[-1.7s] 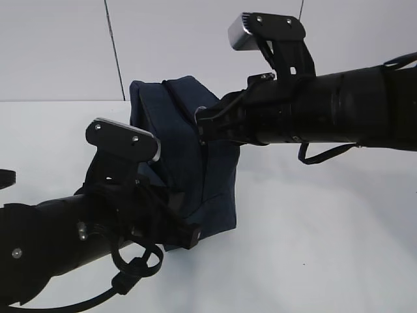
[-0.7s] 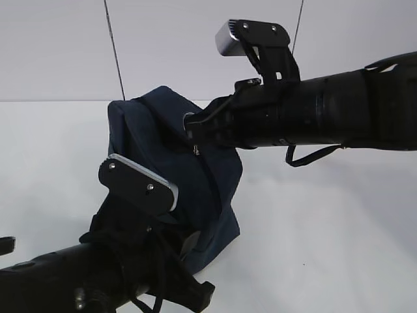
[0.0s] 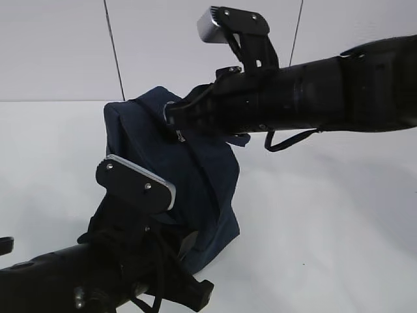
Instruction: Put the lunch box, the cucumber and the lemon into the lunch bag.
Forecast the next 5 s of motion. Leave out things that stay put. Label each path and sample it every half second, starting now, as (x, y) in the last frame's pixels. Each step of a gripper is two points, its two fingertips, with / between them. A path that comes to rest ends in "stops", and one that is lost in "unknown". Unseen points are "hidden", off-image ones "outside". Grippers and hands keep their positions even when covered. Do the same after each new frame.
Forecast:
robot's left gripper: (195, 237)/(195, 237) (194, 237)/(194, 237) (194, 238)/(194, 238) (189, 249)/(189, 249) (172, 284)/(172, 284) (175, 271)/(175, 271) (170, 264)/(185, 274) (158, 214)/(189, 227) (173, 203)/(204, 215) (182, 194)/(211, 203) (192, 201)/(196, 202)
robot's right gripper: (172, 115)/(172, 115) (144, 90)/(144, 90) (124, 81)/(124, 81) (121, 88)/(122, 88) (124, 90)/(125, 89) stops

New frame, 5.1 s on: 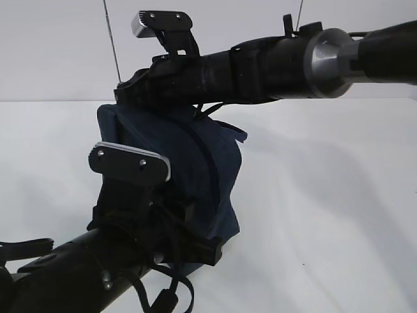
navy blue lunch bag: (169, 186) (166, 181) (162, 180) (158, 189) (160, 195) (165, 201) (165, 204) (162, 198) (167, 208) (175, 209) (174, 208)
robot's left gripper: (193, 202)/(194, 202) (175, 201)/(176, 201) (151, 202)/(151, 202) (126, 212)/(126, 212) (109, 211)/(109, 211) (94, 200)/(95, 200) (86, 187)/(86, 187) (85, 155)/(85, 155) (94, 163)/(94, 163) (101, 172)/(101, 172) (98, 171)/(98, 171)
robot's right gripper: (125, 93)/(125, 92) (129, 91)/(129, 91) (147, 77)/(147, 77) (169, 83)/(169, 82) (196, 110)/(196, 109) (227, 129)/(227, 129) (241, 132)/(241, 132) (244, 138)/(244, 138) (246, 148)/(246, 147) (252, 148)/(252, 148) (247, 147)/(248, 147)

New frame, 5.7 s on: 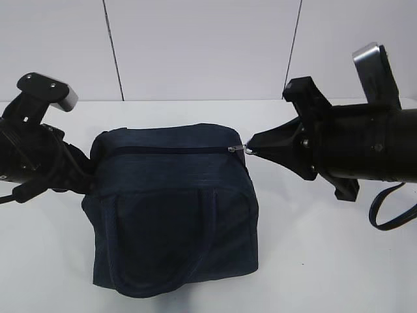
navy blue lunch bag: (173, 207) (166, 206) (163, 204) (159, 202) (154, 201) (152, 200) (151, 200) (151, 200) (151, 200) (149, 204) (148, 208)
robot's left gripper: (97, 169)/(97, 169) (94, 165)/(94, 165) (92, 161)/(92, 161) (88, 159)/(88, 159) (79, 161)/(79, 161) (78, 160)/(78, 160) (72, 155)/(78, 158) (66, 114)/(80, 142) (145, 139)/(147, 172) (155, 168)/(154, 195) (159, 182)/(159, 182)
robot's right gripper: (251, 145)/(252, 145) (255, 159)/(255, 160) (260, 170)/(260, 171) (258, 179)/(258, 180) (266, 177)/(266, 177) (266, 190)/(266, 190) (262, 190)/(262, 191) (262, 193)/(262, 194) stops

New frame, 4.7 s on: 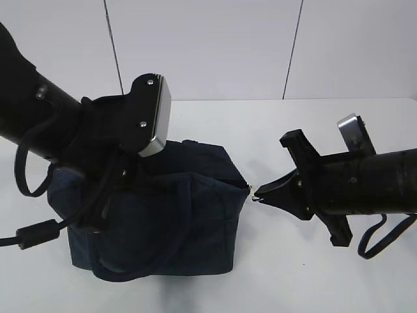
navy blue lunch bag: (148, 207) (149, 208) (151, 209) (153, 211) (139, 196) (120, 176) (119, 176) (117, 175) stops
robot's left gripper: (160, 182)/(160, 185) (156, 180)/(156, 180) (156, 182)/(156, 182) (157, 183)/(157, 183) (140, 171)/(140, 171) (123, 143)/(123, 143) (121, 151)/(121, 151) (122, 150)/(122, 162) (92, 123)/(99, 143) (3, 73)/(21, 83) outside
robot's right gripper: (258, 194)/(259, 195) (266, 194)/(267, 194) (268, 211)/(268, 211) (262, 227)/(262, 227) (249, 215)/(249, 215) (225, 219)/(235, 208) (243, 221)/(251, 205) (249, 217)/(256, 200) (256, 210)/(264, 194) (303, 108)/(321, 93) (367, 62)/(390, 57)

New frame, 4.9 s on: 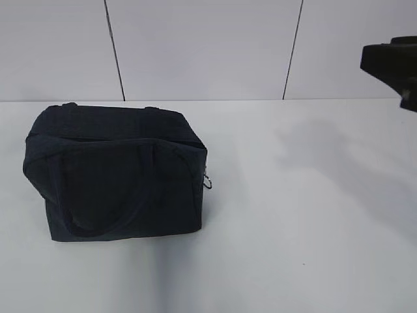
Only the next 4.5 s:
robot's right gripper: (361, 60)/(385, 51) (360, 150)/(378, 136) outside outside stops

